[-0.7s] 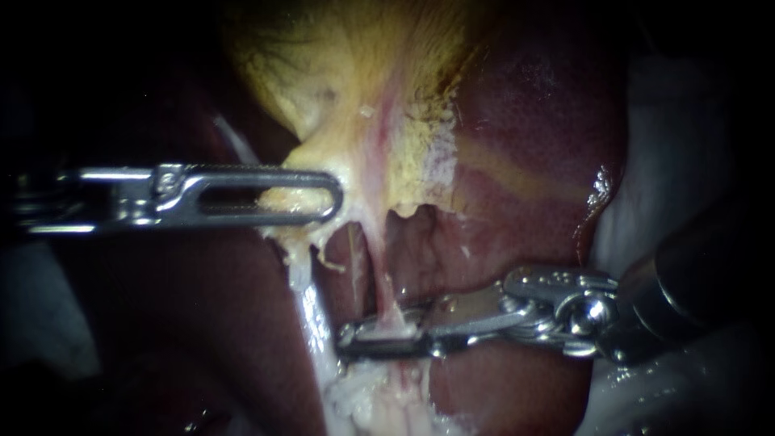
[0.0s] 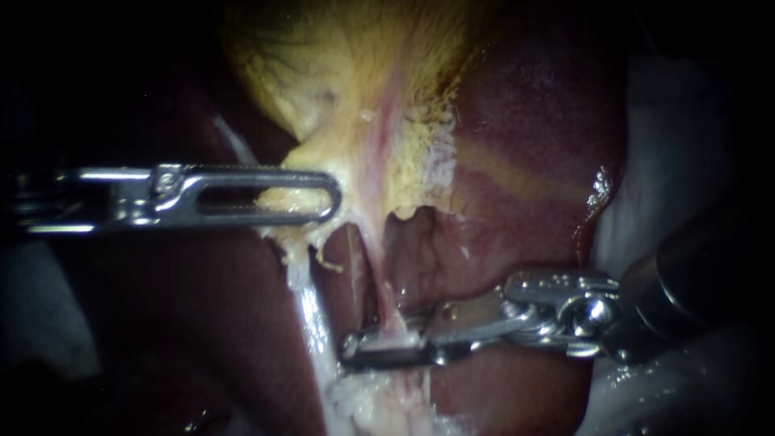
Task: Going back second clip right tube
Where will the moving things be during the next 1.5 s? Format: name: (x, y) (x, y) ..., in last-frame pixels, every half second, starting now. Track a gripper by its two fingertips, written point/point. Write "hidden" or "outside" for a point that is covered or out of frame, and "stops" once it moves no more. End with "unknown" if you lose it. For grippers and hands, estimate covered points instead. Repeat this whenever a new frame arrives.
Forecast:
right gripper: (348, 342)/(343, 363) (369, 300)/(362, 368) (418, 272)/(414, 347) (488, 191)/(493, 276)

